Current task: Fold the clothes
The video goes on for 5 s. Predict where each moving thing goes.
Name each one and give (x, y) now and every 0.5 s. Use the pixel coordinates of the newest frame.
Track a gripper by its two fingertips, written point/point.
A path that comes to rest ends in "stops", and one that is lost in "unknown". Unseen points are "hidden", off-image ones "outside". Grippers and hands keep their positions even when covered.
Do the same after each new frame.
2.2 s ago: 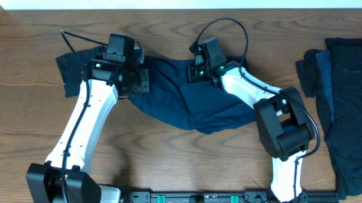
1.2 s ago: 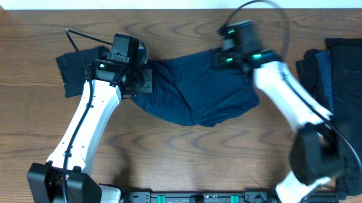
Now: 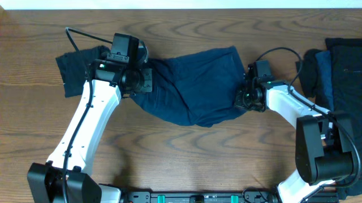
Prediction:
navy blue shorts: (191, 88) (181, 94) (181, 93) (183, 93) (193, 95) (198, 97) (202, 98) (202, 98) (204, 99) (207, 100) (208, 101)
robot's left gripper: (146, 83)/(147, 83) (147, 74)/(147, 74) (148, 71)/(149, 71) (148, 71)/(149, 71) (166, 77)/(167, 77) (187, 79)/(187, 79) (206, 86)/(206, 86) (213, 94)/(214, 94) (218, 96)/(219, 96) (216, 93)/(232, 95) (219, 103)/(219, 103)
robot's right gripper: (236, 104)/(236, 104) (203, 125)/(203, 125) (216, 129)/(217, 129) (223, 112)/(225, 112) (230, 101)/(231, 101) (230, 101)/(231, 101) (230, 101)/(231, 101) (230, 101)/(231, 101) (231, 101)/(231, 101) (247, 82)/(247, 82) (243, 79)/(243, 79)

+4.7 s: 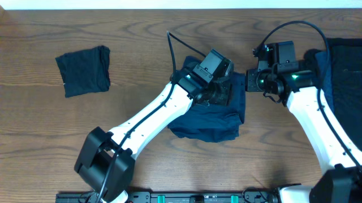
robot's left gripper: (220, 94)/(231, 96) (222, 108)/(223, 108) (221, 124)/(221, 124) (222, 125)/(222, 126) (195, 103)/(195, 104) (180, 97)/(180, 97) (179, 105)/(180, 105) (175, 99)/(176, 99) (172, 125)/(173, 125) (174, 123)/(175, 123) (162, 104)/(187, 107)
robot's right gripper: (249, 78)/(249, 78) (238, 82)/(238, 82) (232, 87)/(232, 87) (231, 89)/(231, 89) (236, 95)/(236, 95) (233, 126)/(233, 126) (235, 135)/(235, 135) (234, 134)/(235, 135) (235, 135)/(235, 135) (238, 116)/(239, 116) (254, 97)/(279, 104)

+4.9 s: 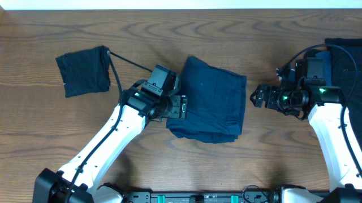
navy blue shorts: (208, 102) (208, 102) (208, 102) (209, 102) (205, 101) (196, 99) (191, 95) stops
robot's left gripper: (164, 106)/(186, 108) (163, 105)/(188, 110) (176, 115)/(182, 115) (192, 120)/(192, 120) (192, 132)/(192, 132) (152, 110)/(158, 109) (138, 92)/(157, 90) (150, 95)/(172, 90) (155, 114)/(177, 107) (155, 122)/(177, 113) (156, 123)/(177, 114)

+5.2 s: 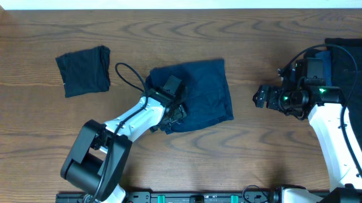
navy blue shorts: (191, 95) (190, 96) (190, 97) (151, 65) (111, 56) (98, 60) (91, 67) (91, 74) stops
robot's left gripper: (157, 124)/(178, 115) (168, 120)/(172, 118) (166, 116)/(167, 116) (123, 75)/(124, 75) (86, 70)/(87, 69) (77, 75)/(77, 74) (65, 80)/(66, 80) (54, 85)/(69, 73) (64, 81)/(65, 81) (64, 97)/(64, 97) (59, 79)/(63, 75)

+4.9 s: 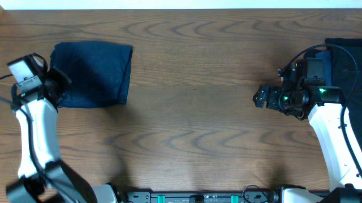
robot's left gripper: (59, 81)/(60, 79) (62, 88)/(81, 68) stops
robot's right gripper: (255, 97)/(281, 104) (255, 97)/(281, 104) (255, 97)/(281, 104) (256, 97)/(282, 104) (271, 89)/(302, 92) (270, 112)/(305, 107) (265, 112)/(296, 107) (262, 111)/(291, 109) stops

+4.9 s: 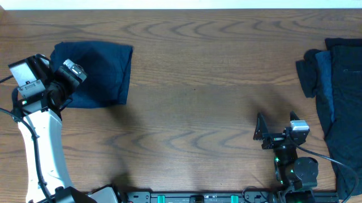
robot's left gripper: (62, 88)/(81, 68) (62, 88)/(81, 68) (58, 88)/(79, 68) (84, 111)/(112, 103) (100, 126)/(126, 122) (97, 114)/(123, 111) (97, 113)/(122, 109) (95, 117)/(120, 110) stops

